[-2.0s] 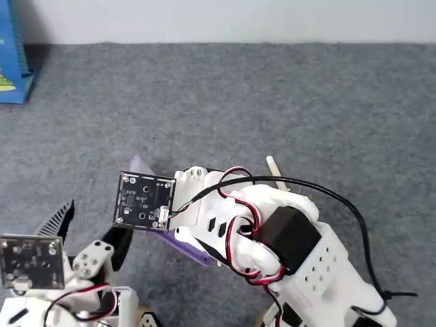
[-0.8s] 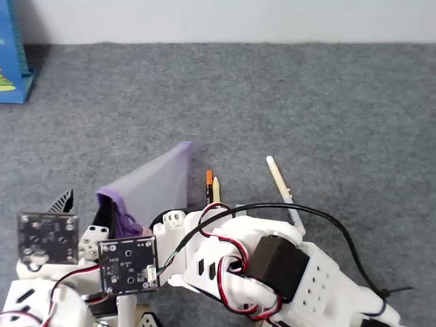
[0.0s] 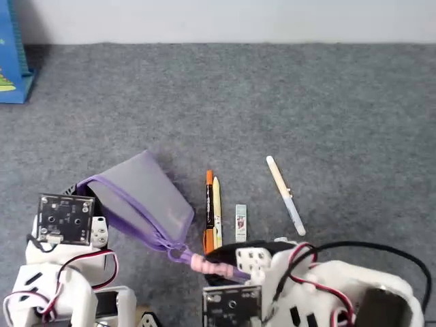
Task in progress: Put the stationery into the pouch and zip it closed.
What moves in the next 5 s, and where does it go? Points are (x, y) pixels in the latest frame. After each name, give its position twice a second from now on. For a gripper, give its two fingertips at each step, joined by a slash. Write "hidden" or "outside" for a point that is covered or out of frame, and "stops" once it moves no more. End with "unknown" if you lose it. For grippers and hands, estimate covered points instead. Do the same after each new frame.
purple mesh zipper pouch: (140, 201) (140, 213) (144, 211) (134, 204) (132, 189) (144, 166) (162, 155) (163, 153) (163, 153) (162, 150) (161, 148)
left gripper: (78, 184)/(87, 186) (78, 189)/(84, 191) (80, 194)/(87, 196) (76, 202)/(83, 204) (69, 187)/(76, 189) (79, 161)/(86, 163) (101, 152)/(107, 154) stops
right gripper: (205, 268)/(206, 257) (228, 260)/(231, 252) (226, 234)/(230, 227) (226, 232)/(229, 225) (217, 222)/(222, 216) (214, 213)/(221, 205) (200, 211)/(212, 199) (169, 216)/(186, 201) (166, 213)/(178, 202) (173, 205)/(181, 199) (172, 193)/(181, 187)

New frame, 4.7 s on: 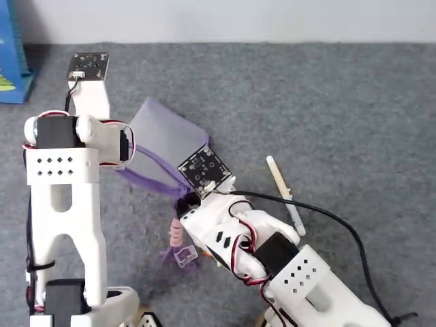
purple mesh zipper pouch: (161, 149) (161, 148) (161, 148) (154, 152) (148, 155) (148, 165) (147, 174) (146, 178) stops
left gripper: (102, 150)/(109, 152) (102, 150)/(109, 152) (102, 150)/(109, 152) (97, 156)/(103, 158) (91, 162)/(98, 164) (93, 171)/(99, 174) (93, 179)/(100, 182) (90, 181)/(97, 183) stops
right gripper: (177, 201)/(183, 196) (169, 188)/(180, 181) (161, 176)/(176, 166) (163, 171)/(175, 163) (165, 167)/(174, 160) (166, 170)/(174, 163) (175, 174)/(182, 165) (213, 172)/(226, 161) (258, 169)/(278, 160) (266, 174)/(285, 166) (270, 176)/(282, 170)

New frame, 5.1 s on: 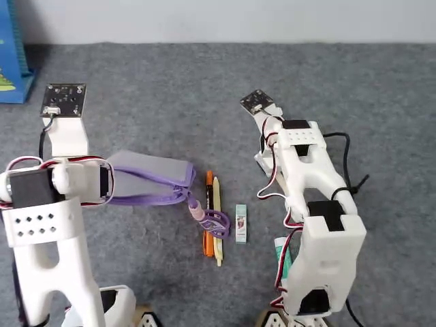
cream and pale blue pen: (286, 196) (279, 196) (254, 202) (208, 186) (163, 169) (144, 158) (152, 168) (143, 178) (130, 180) stops
right gripper: (272, 175)/(281, 171) (266, 170)/(274, 167) (240, 168)/(252, 164) (195, 154)/(210, 146) (150, 140)/(168, 128) (132, 132)/(151, 120) (139, 143)/(161, 125) (160, 162)/(184, 140) (215, 188)/(243, 174) (251, 212)/(279, 206) (262, 232)/(287, 228)

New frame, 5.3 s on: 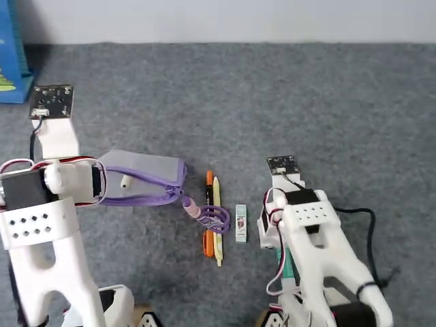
green and white glue stick: (285, 265) (282, 265) (271, 243) (231, 205) (185, 183) (144, 171) hidden hidden hidden hidden hidden
right gripper: (268, 245)/(292, 242) (271, 247)/(288, 245) (261, 229)/(276, 226) (216, 197)/(233, 187) (167, 179)/(185, 163) (128, 168)/(144, 152) (147, 174)/(165, 158) (167, 180)/(187, 163) (189, 190)/(211, 174) (222, 213)/(249, 208) (227, 217)/(251, 213)

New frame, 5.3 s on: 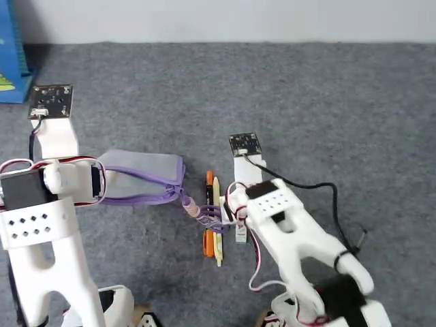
pale teal eraser: (241, 223) (241, 223) (232, 206) (196, 190) (142, 178) (132, 171) (137, 175) (141, 178) (141, 183) (133, 191) (127, 204)
right gripper: (230, 219)/(252, 217) (235, 218)/(247, 217) (224, 201)/(237, 197) (183, 191)/(199, 177) (128, 180)/(144, 164) (119, 171)/(136, 155) (124, 175)/(147, 152) (130, 175)/(153, 149) (136, 184)/(157, 161) (133, 194)/(146, 183) (137, 205)/(142, 199)

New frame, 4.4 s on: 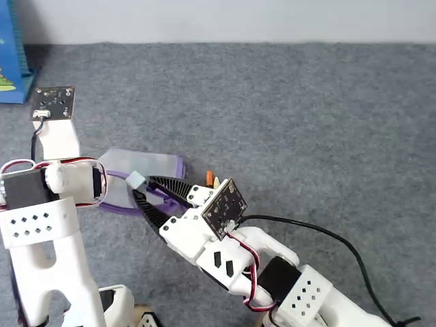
purple mesh zipper pouch: (139, 181) (137, 181) (137, 179) (126, 180) stops
pale teal eraser: (135, 188) (127, 204) hidden hidden hidden hidden hidden hidden hidden hidden hidden
pale yellow pen: (217, 221) (217, 221) (217, 221) (217, 221) (217, 221) (217, 221) (217, 220) (233, 221) (239, 222) stops
orange and black marker: (209, 214) (209, 214) (209, 214) (209, 214) (209, 214) (209, 214) (210, 213) (218, 221) stops
left gripper: (84, 183)/(91, 183) (83, 183)/(90, 183) (84, 183)/(90, 183) (70, 185)/(77, 185) stops
right gripper: (134, 190)/(149, 178) (133, 208)/(138, 202) (152, 189)/(156, 184) (207, 196)/(211, 187) (212, 194)/(228, 191) (206, 196)/(224, 191) (206, 195)/(217, 191) (221, 193)/(230, 190) (227, 196)/(236, 193) (230, 196)/(241, 190) (232, 210)/(246, 203)

